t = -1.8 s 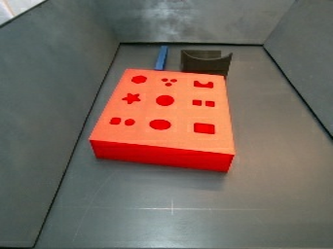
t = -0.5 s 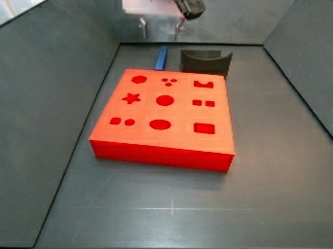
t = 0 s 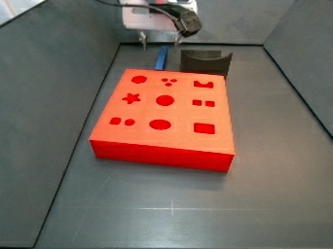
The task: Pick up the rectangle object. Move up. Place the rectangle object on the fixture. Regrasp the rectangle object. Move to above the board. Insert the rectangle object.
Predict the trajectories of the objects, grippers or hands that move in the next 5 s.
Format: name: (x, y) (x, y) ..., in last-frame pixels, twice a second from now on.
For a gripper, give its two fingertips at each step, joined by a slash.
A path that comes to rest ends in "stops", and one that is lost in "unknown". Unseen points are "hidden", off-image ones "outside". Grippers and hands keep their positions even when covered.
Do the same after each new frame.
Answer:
blue rectangular peg: (161, 60) (161, 60) (153, 60) (153, 59) (152, 57) (152, 49) (152, 32) (151, 11) (156, 4) (175, 22) (198, 4)
gripper: (175, 52)/(149, 51) (174, 56)/(148, 54) (164, 60)/(153, 59) (164, 59)/(153, 58) (164, 59)/(153, 58) (165, 46)/(153, 46) (166, 32)/(153, 32) (166, 13)/(152, 12) (169, 5)/(155, 5) (188, 23)/(173, 24) (204, 11)/(189, 12)

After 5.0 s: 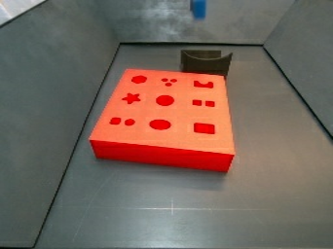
blue rectangular peg: (198, 4) (204, 2) (210, 0) (210, 12) (208, 31) (207, 46) (206, 51) stops
gripper: (204, 11)/(189, 12) (211, 3)/(196, 4) (216, 3)/(201, 3) (213, 24)/(198, 24) (211, 48)/(198, 48) (211, 62)/(198, 61) (222, 51)/(193, 51) (226, 30)/(195, 29) (237, 9)/(202, 6) outside outside

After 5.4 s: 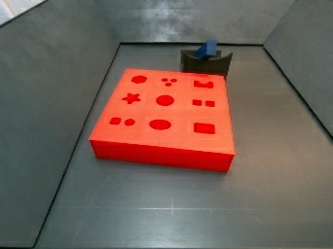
gripper: outside outside outside outside (235, 6)/(198, 5) (230, 34)/(196, 34) (226, 56)/(193, 57) (215, 44)/(200, 44) (213, 16)/(196, 16) outside outside

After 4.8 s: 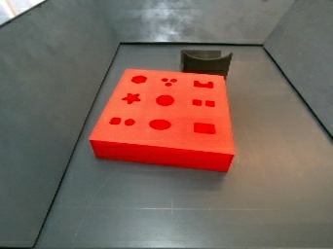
blue rectangular peg: hidden hidden (161, 0) (159, 0) (156, 0) (157, 0) (160, 0) (163, 19) (166, 37) (172, 44) (178, 44)
gripper: outside outside outside outside outside outside outside outside (164, 21)/(153, 10) (167, 27)/(162, 16) (171, 26)/(166, 15)

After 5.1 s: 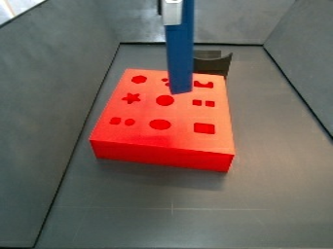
blue rectangular peg: (180, 44) (199, 46) (206, 45) (220, 44) (239, 45) (255, 48) (266, 51) (257, 55) (243, 61) (229, 66) (220, 72)
gripper: (175, 26)/(169, 15) (197, 28)/(188, 17) (201, 27)/(192, 16) (217, 24)/(206, 15) (245, 27)/(231, 17) (263, 27)/(246, 18) (271, 31)/(254, 22) (264, 34)/(249, 24) (248, 44)/(236, 33) (216, 58)/(211, 45) (218, 65)/(213, 52)

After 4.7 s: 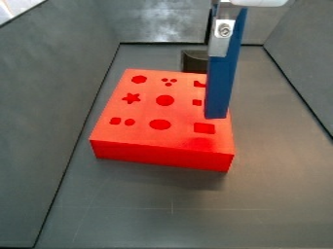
blue rectangular peg: (223, 69) (218, 75) (212, 81) (207, 87) (211, 89) (214, 90) (214, 90) (212, 90) (210, 93) (209, 99) (206, 104)
gripper: (219, 57)/(214, 45) (211, 71)/(207, 58) (205, 76)/(201, 62) (202, 80)/(199, 66) (206, 82)/(203, 68) (211, 82)/(207, 69) (210, 83)/(207, 69) (208, 82)/(206, 69) (205, 83)/(204, 70) (206, 96)/(206, 83) (200, 103)/(200, 91)

